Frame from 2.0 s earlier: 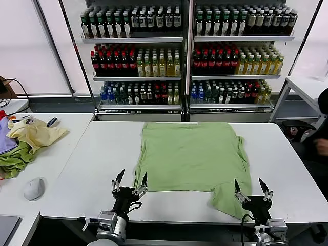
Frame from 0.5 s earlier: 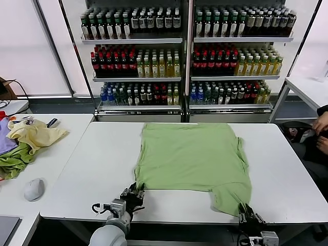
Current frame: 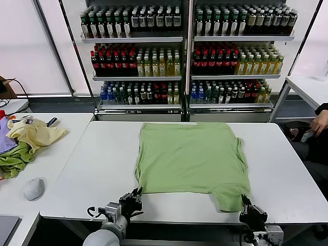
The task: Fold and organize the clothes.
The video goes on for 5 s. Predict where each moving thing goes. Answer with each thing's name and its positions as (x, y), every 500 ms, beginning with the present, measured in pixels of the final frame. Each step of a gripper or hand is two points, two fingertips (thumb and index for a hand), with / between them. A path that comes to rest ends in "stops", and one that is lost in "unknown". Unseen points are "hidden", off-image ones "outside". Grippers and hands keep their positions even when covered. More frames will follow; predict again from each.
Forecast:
light green shirt: (193, 161) (192, 157) (191, 153) (190, 148) (190, 147) (190, 147) (190, 147) (190, 147) (191, 154) (192, 162) (192, 167)
human hand: (314, 125)/(312, 130) (312, 123)/(309, 128) (309, 122)/(307, 127) (307, 120)/(305, 127) (307, 119)/(305, 124) (308, 117)/(305, 121) (313, 118)/(312, 123) (321, 125)/(320, 130) (312, 126)/(309, 132) (303, 128)/(298, 133) (301, 126)/(295, 132)
robot's left gripper: (140, 185)/(143, 185) (142, 172)/(145, 173) (141, 159)/(144, 160) (143, 153)/(145, 153) (138, 153)/(147, 155) (133, 160)/(151, 163) (134, 161)/(150, 163) (140, 163)/(145, 163) (140, 167)/(142, 167) (142, 181)/(144, 181) (134, 194)/(139, 195)
robot's right gripper: (244, 190)/(242, 190) (244, 172)/(243, 172) (244, 155)/(243, 156) (237, 149)/(236, 149) (237, 149)/(229, 151) (258, 156)/(238, 158) (250, 164)/(236, 165) (240, 168)/(237, 168) (242, 171)/(240, 171) (249, 181)/(247, 181) (255, 183)/(246, 185)

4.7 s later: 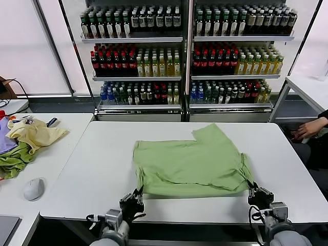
light green shirt: (193, 166) (191, 168) (190, 170) (189, 173) (189, 173) (189, 173) (188, 173) (187, 174) (188, 173) (189, 175) (190, 180)
human hand: (299, 128)/(293, 134) (302, 125)/(297, 130) (305, 121)/(301, 126) (309, 117)/(304, 121) stops
robot's left gripper: (141, 189)/(143, 190) (127, 191)/(138, 193) (120, 169)/(141, 172) (124, 147)/(142, 149) (125, 144)/(143, 145) (128, 148)/(144, 148) (135, 150)/(143, 150) (138, 151)/(140, 151) (136, 146)/(137, 146) (137, 150)/(138, 150) (140, 163)/(141, 163)
robot's right gripper: (251, 184)/(248, 185) (257, 178)/(242, 181) (247, 153)/(227, 155) (231, 136)/(213, 139) (228, 128)/(211, 130) (223, 132)/(207, 133) (218, 138)/(209, 139) (213, 141)/(211, 141) (217, 135)/(215, 136) (230, 140)/(228, 140) (237, 156)/(236, 156)

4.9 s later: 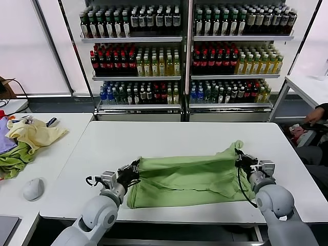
light green shirt: (190, 180) (191, 182) (191, 183) (189, 183) (177, 181) (145, 176) (137, 173) (149, 174) (158, 174) stops
robot's left gripper: (139, 161)/(141, 161) (138, 166)/(143, 167) (131, 171)/(148, 172) (130, 178)/(145, 178) (127, 174)/(130, 174) (86, 156)/(88, 156) (104, 146)/(106, 145) (145, 151)/(146, 151) (165, 154)/(167, 153) (167, 153)/(177, 147) (131, 160)/(147, 154)
robot's right gripper: (237, 154)/(236, 154) (241, 163)/(233, 163) (249, 167)/(229, 168) (249, 167)/(229, 168) (251, 166)/(231, 167) (248, 164)/(228, 165) (250, 165)/(230, 166) (249, 165)/(229, 167) (249, 165)/(228, 167) (246, 164)/(226, 166) (244, 163)/(224, 165)

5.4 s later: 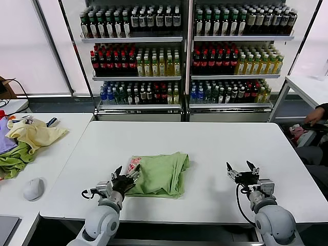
light green shirt: (157, 175) (157, 175) (156, 175) (135, 171) (87, 153) (114, 155) (134, 158) (150, 160) (166, 162) (164, 162) (173, 157)
robot's left gripper: (122, 167)/(140, 165) (125, 172)/(137, 171) (133, 171)/(135, 171) (115, 161)/(116, 161) (75, 133)/(77, 133) (122, 142)/(123, 142) (169, 146)/(172, 146) (168, 140)/(182, 140) (123, 145)/(142, 142) (104, 150)/(124, 147) (103, 150)/(123, 147)
robot's right gripper: (246, 163)/(226, 165) (248, 163)/(227, 164) (249, 162)/(228, 164) (250, 160)/(229, 162) (250, 160)/(229, 161) (253, 159)/(232, 160) (255, 157)/(234, 158) (246, 154)/(225, 156) (209, 157)/(191, 159) (192, 161)/(178, 163) (193, 159)/(188, 160)

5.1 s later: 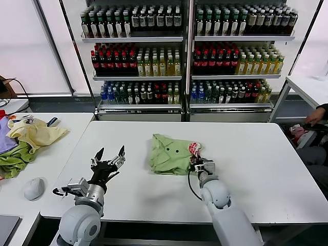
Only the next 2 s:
light green shirt: (175, 156) (191, 150) (196, 150) stops
robot's left gripper: (103, 150)/(124, 147) (107, 149)/(128, 147) (109, 151)/(130, 149) (113, 152)/(134, 151) (112, 153)/(134, 152)
robot's right gripper: (196, 157)/(193, 158) (215, 141)/(209, 143) (235, 139)/(218, 143) (251, 154)/(230, 157) (261, 160)/(238, 162)

